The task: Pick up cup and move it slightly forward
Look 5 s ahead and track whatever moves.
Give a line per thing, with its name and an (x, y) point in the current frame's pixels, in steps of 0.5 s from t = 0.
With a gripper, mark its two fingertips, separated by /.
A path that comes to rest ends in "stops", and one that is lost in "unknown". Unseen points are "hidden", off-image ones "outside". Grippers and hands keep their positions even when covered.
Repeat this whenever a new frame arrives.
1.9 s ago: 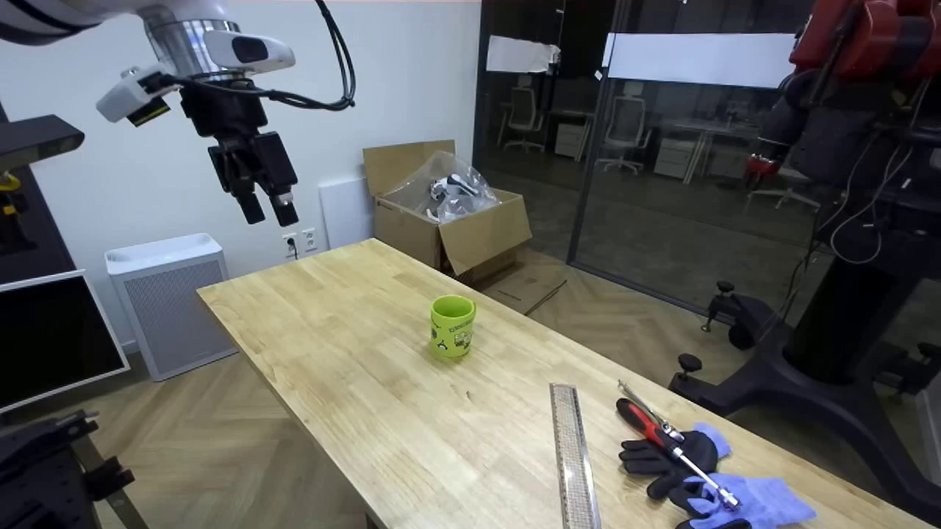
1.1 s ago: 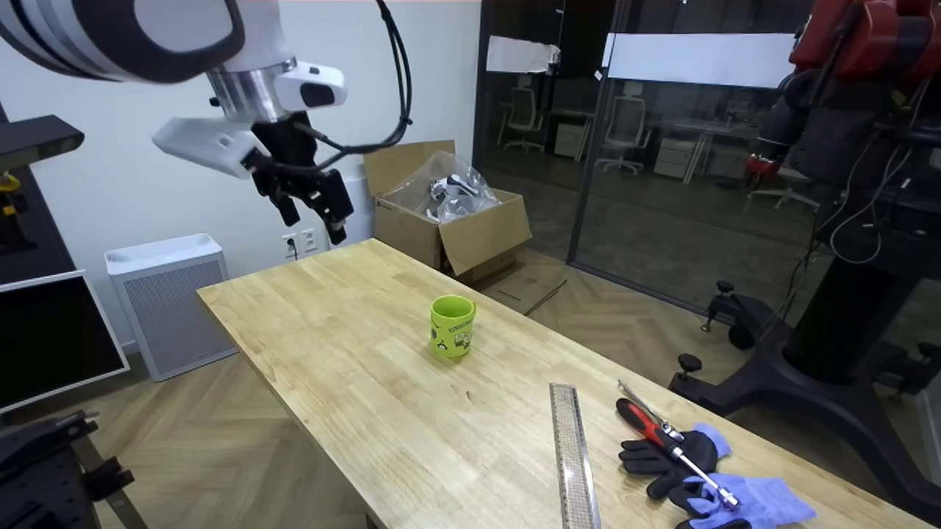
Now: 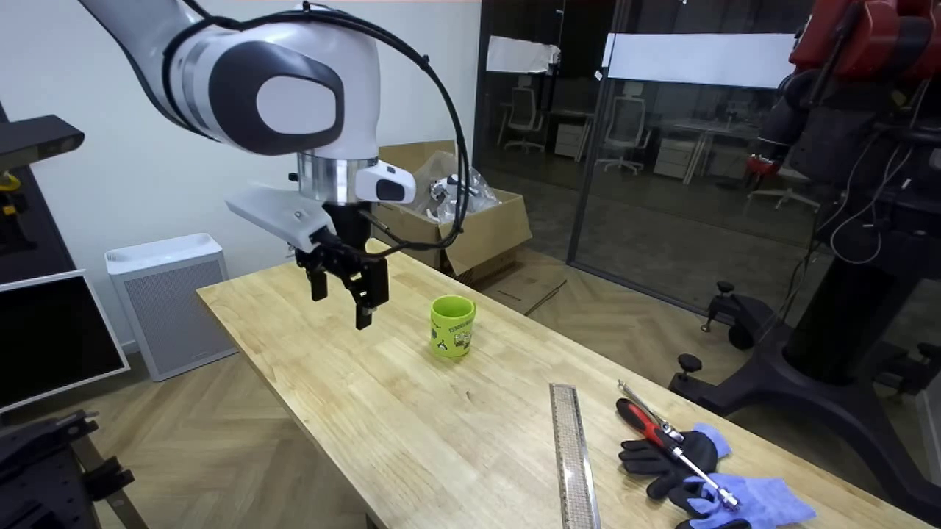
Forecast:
gripper: (363, 324)/(322, 298) (415, 353)/(389, 325) (465, 352)/(439, 326) (482, 346)/(450, 325) (510, 323)/(468, 313) (495, 307)/(455, 293) (482, 314)/(442, 298) (491, 321)/(449, 307) (488, 326)/(447, 311) (491, 333)/(451, 317) (497, 333)/(461, 318)

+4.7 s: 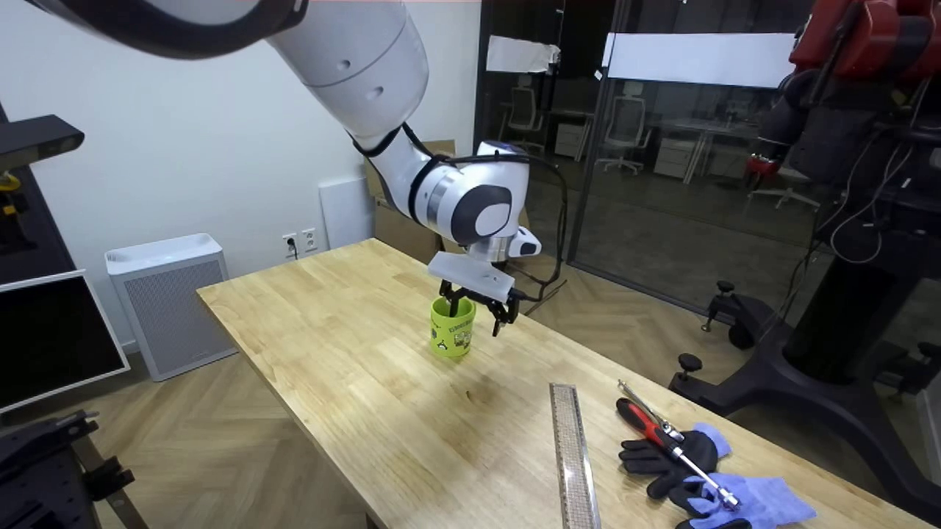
green printed mug: (453, 328) (453, 328) (456, 329) (429, 337) (402, 346) (380, 353) (372, 359) (383, 357) (388, 349) stops
gripper: (494, 334)/(454, 317) (495, 333)/(465, 321) (480, 325)/(470, 321) (471, 329)/(466, 328) (428, 342)/(424, 341) (392, 350)/(388, 349) (382, 356)/(379, 354) (387, 358)/(386, 355) (385, 356)/(385, 352) (383, 358)/(384, 343) (389, 363)/(391, 329)

